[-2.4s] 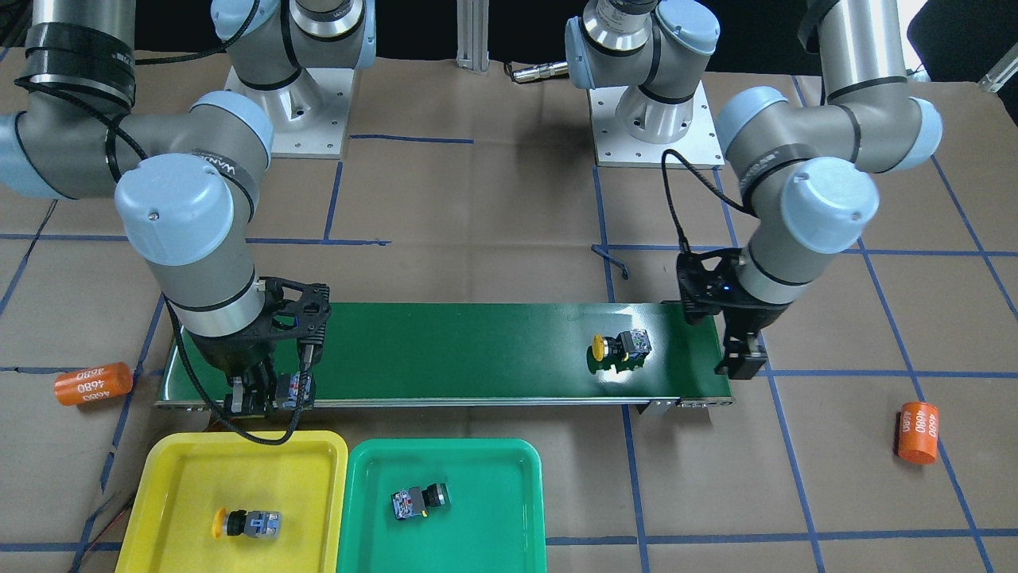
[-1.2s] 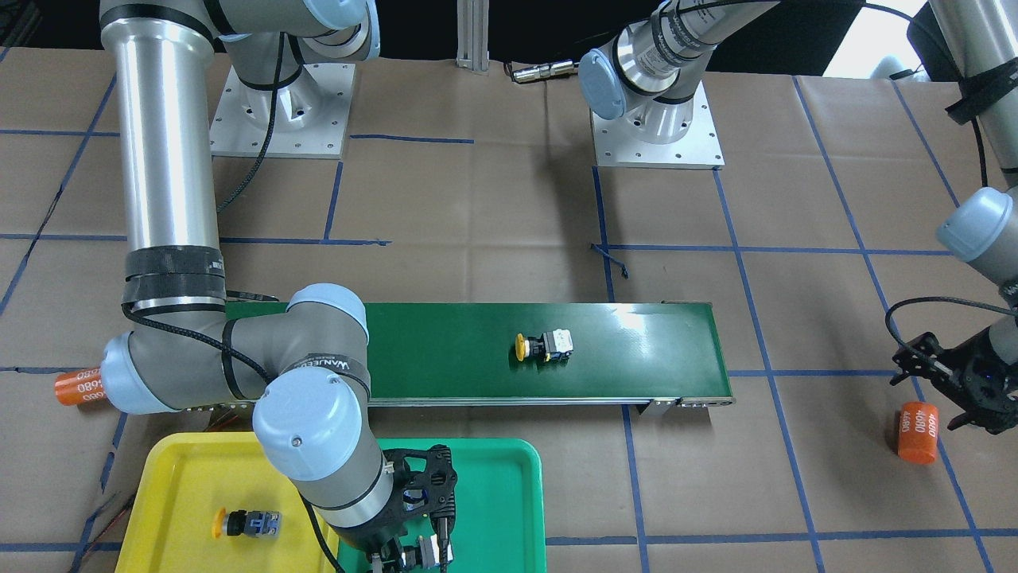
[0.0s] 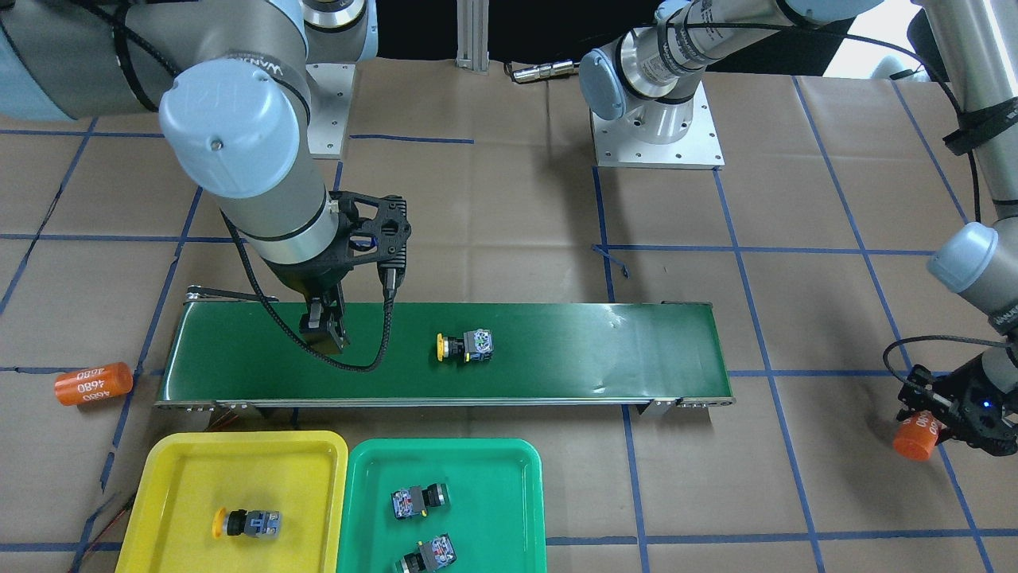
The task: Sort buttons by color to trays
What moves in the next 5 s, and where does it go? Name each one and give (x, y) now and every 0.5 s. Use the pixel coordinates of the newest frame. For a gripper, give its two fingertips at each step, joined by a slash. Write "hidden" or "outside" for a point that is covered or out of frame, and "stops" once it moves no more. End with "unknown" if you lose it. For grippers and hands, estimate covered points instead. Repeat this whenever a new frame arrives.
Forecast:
yellow-capped push button: (464, 345) (431, 345) (398, 344) (361, 346) (320, 349) (279, 352) (255, 444) (238, 524) (241, 548) (243, 567) (243, 567)
orange cylinder: (916, 435) (828, 401) (740, 367) (687, 351) (654, 344) (621, 338) (587, 342) (552, 345) (517, 343) (482, 342) (446, 342)
robot's left gripper: (929, 438)/(899, 418) (877, 412)/(851, 384) (761, 382)/(749, 351) (668, 357)/(665, 327) (645, 346)/(644, 318) (650, 353)/(644, 304) (678, 298)/(648, 249) (703, 244)/(648, 206) (714, 212)/(646, 194) (713, 194)/(644, 193) (716, 190)/(647, 190)
robot's right gripper: (347, 275)/(343, 344) (370, 286)/(359, 348) (390, 312)/(379, 368) (370, 311)/(361, 366) (329, 328)/(323, 363) (282, 345)/(277, 370) (242, 417)/(237, 446) (233, 525)/(227, 559) (223, 534)/outside (225, 414)/(208, 490) (273, 314)/(262, 383)

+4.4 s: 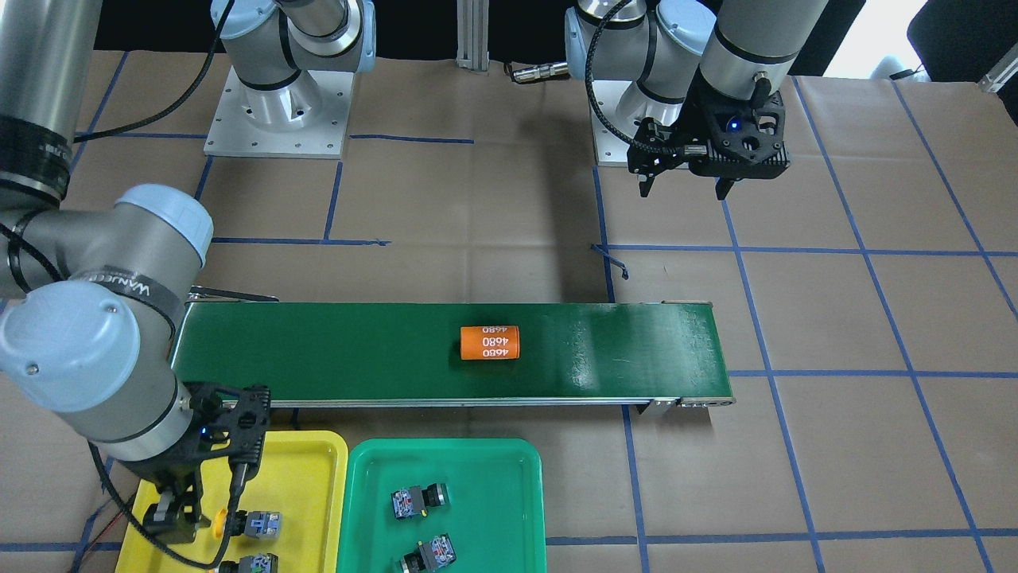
orange cylinder: (490, 342) (455, 342) (419, 342) (384, 342) (349, 342) (314, 341) (278, 341) (241, 341) (204, 341) (179, 331) (155, 321)
robot's left gripper: (714, 197)/(645, 193) (713, 191)/(644, 191) (725, 188)/(654, 188) (729, 188)/(657, 188) stops
robot's right gripper: (219, 448)/(201, 525) (264, 332)/(253, 403) (295, 264)/(285, 326) (294, 251)/(275, 311) (286, 244)/(225, 292) (286, 213)/(198, 231) (289, 176)/(210, 180) (279, 168)/(200, 170) (272, 165)/(188, 162) (271, 178)/(186, 174) (270, 186)/(185, 183)

